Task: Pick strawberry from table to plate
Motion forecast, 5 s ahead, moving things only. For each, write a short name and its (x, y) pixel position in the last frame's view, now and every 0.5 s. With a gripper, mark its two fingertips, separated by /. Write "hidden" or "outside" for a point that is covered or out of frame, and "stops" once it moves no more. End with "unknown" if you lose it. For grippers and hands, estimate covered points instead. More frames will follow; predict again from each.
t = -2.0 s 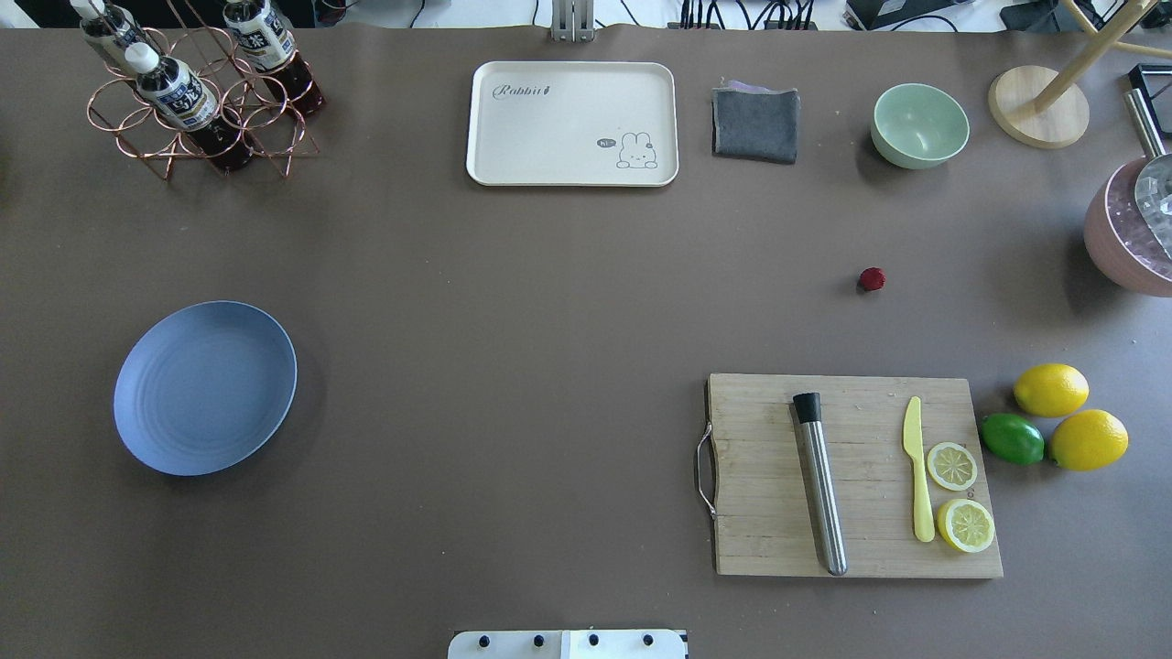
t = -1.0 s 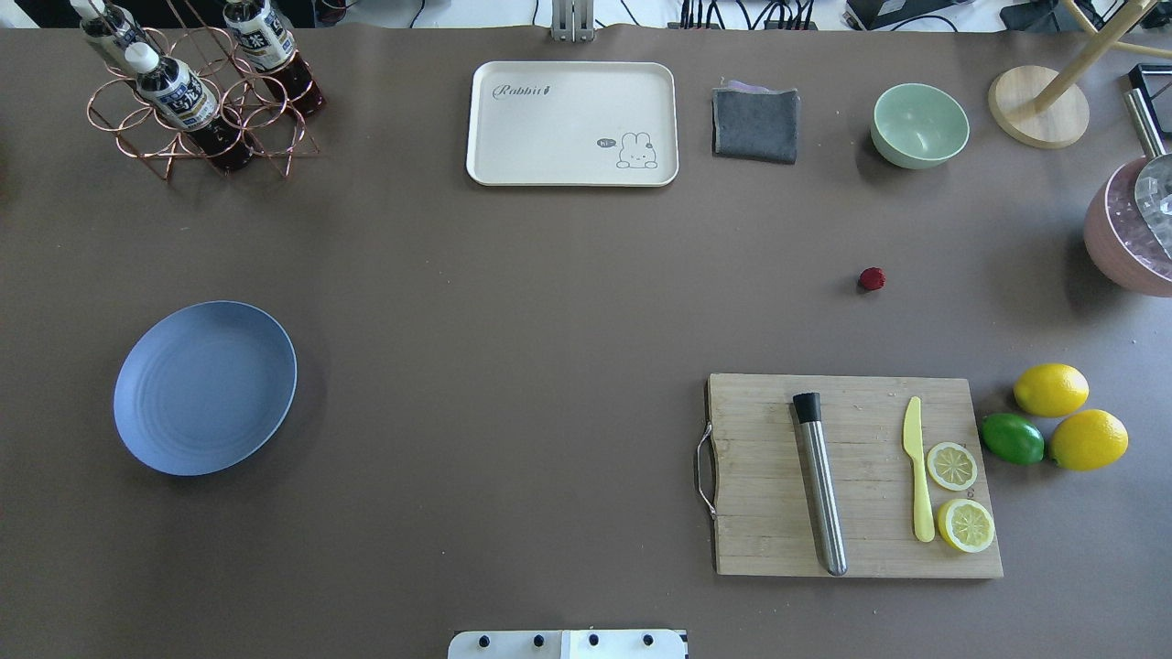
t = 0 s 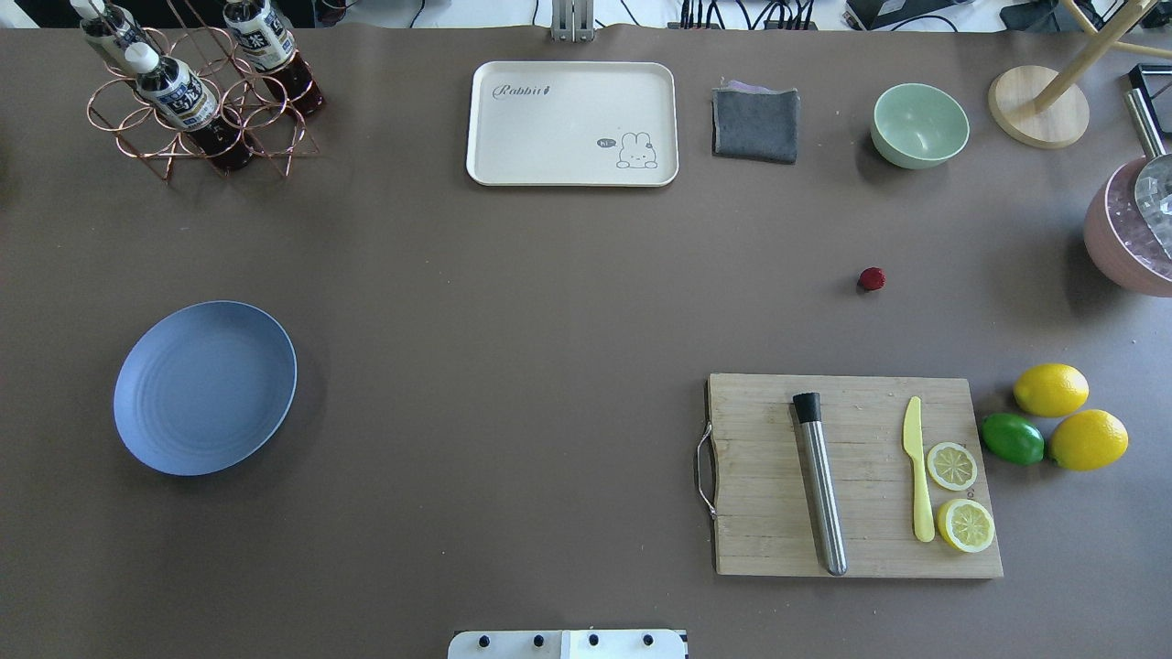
blue plate: (205, 388) (205, 388) (205, 388) (205, 388) (205, 388) (205, 388) (212, 385) (232, 375) (253, 365) (298, 347) (435, 301)
robot's left gripper: outside outside outside outside (14, 280)/(66, 291) (87, 330)/(132, 338) (125, 354)/(166, 362) (136, 365)/(157, 370) (157, 365)/(160, 365) (226, 319)/(229, 319) (352, 281)/(355, 281)

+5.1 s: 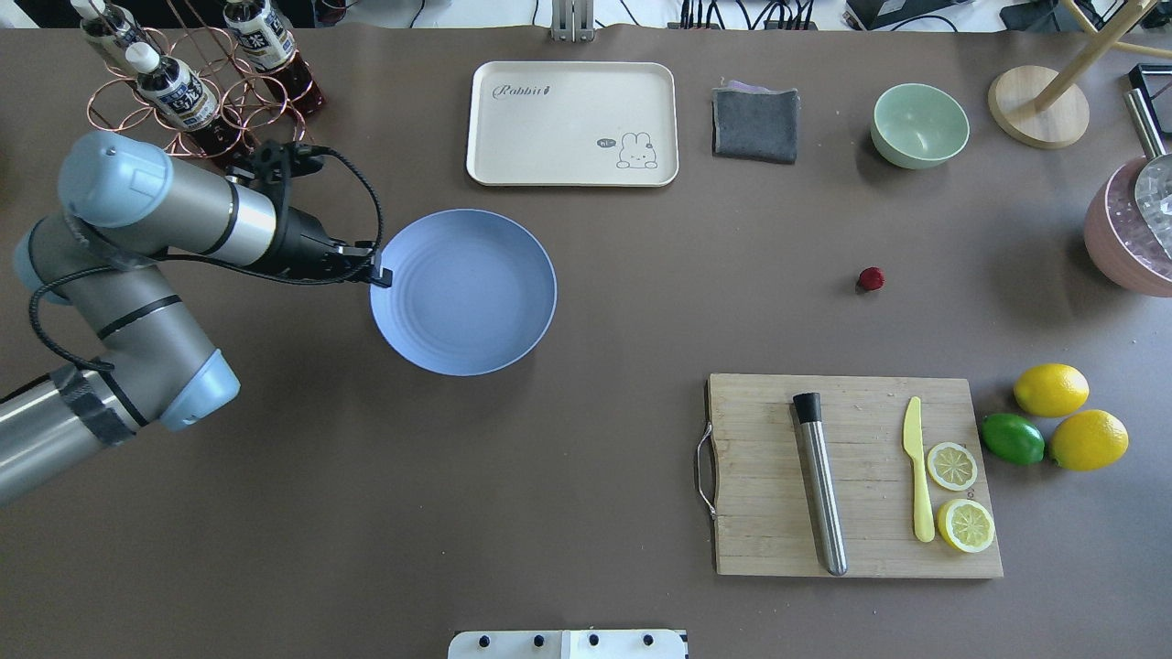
blue plate: (463, 291) (549, 300) (567, 303) stops
robot's left gripper: (380, 282)/(383, 281) (473, 293)/(476, 293) (489, 298)/(492, 297) (474, 286)/(491, 284) (324, 243)/(381, 244) (66, 189)/(120, 206) outside outside outside stops
robot's right gripper: outside outside outside (1160, 213)/outside (1050, 205)/(1126, 201) (939, 220)/(1011, 219) (882, 236)/(953, 234) (857, 255)/(923, 252) (852, 267)/(910, 266) (845, 276)/(895, 276) (844, 273)/(867, 274)

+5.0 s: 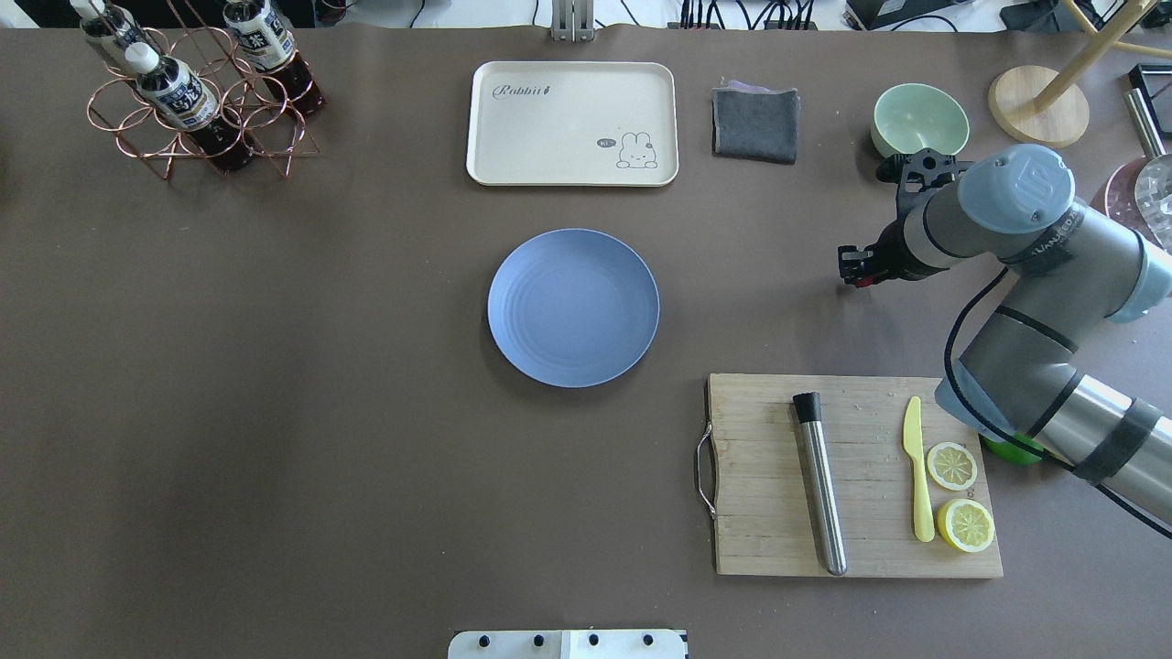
red strawberry: (866, 276) (800, 254) hidden hidden hidden (573, 318) stops
robot's right gripper: (846, 275)/(869, 275) (762, 248)/(785, 254) (625, 269)/(647, 278) (567, 298)/(588, 307) (562, 312)/(585, 322) (557, 280)/(619, 302) (708, 204)/(778, 216) (968, 195)/(1045, 186) outside outside outside

